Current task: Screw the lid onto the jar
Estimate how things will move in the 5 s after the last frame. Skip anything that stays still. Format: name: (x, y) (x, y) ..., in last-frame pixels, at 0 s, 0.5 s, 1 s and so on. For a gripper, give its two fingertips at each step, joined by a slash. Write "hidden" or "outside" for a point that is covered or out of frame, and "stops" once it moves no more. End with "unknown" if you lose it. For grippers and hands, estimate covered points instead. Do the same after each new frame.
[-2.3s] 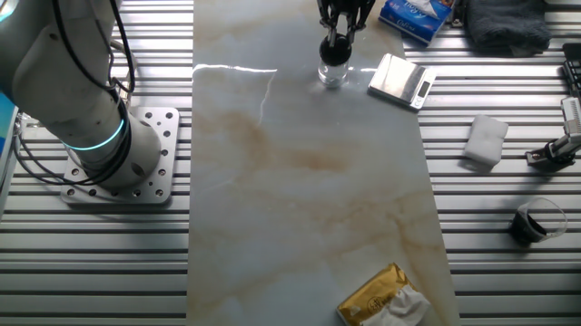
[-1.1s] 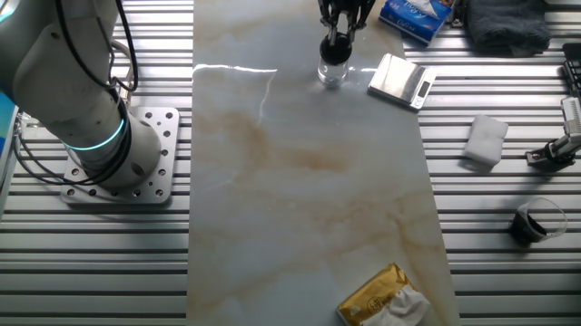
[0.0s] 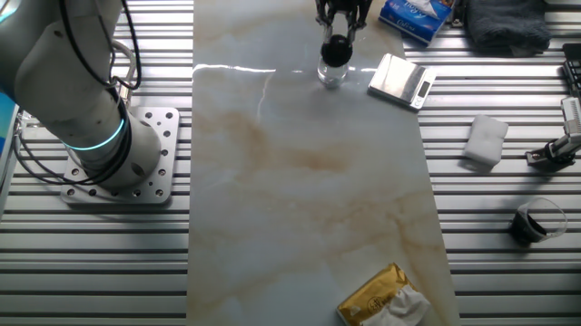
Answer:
gripper: (335, 43)/(345, 45) (326, 34)/(356, 39) (318, 29)/(356, 34) (320, 36)/(350, 40) (318, 36)/(353, 42) (319, 38)/(357, 49) (320, 38)/(357, 52) (313, 37)/(356, 60) (323, 43)/(352, 69) (325, 39)/(352, 73) (327, 40)/(346, 74)

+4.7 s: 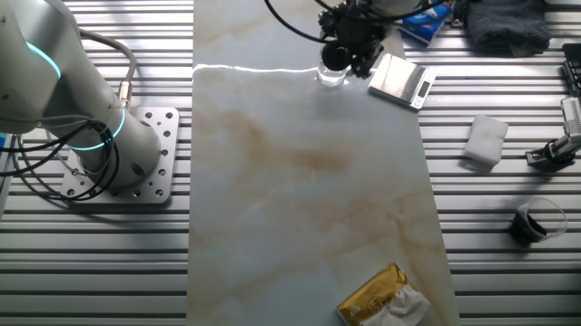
gripper: (325, 38)/(349, 74) (327, 39)/(344, 74) (329, 37)/(344, 72) (330, 41)/(341, 68) (332, 42)/(341, 67) (333, 48)/(338, 62) (334, 48)/(337, 59) (332, 45)/(336, 56) (330, 40)/(334, 51) (328, 35)/(331, 45) (329, 34)/(331, 44)

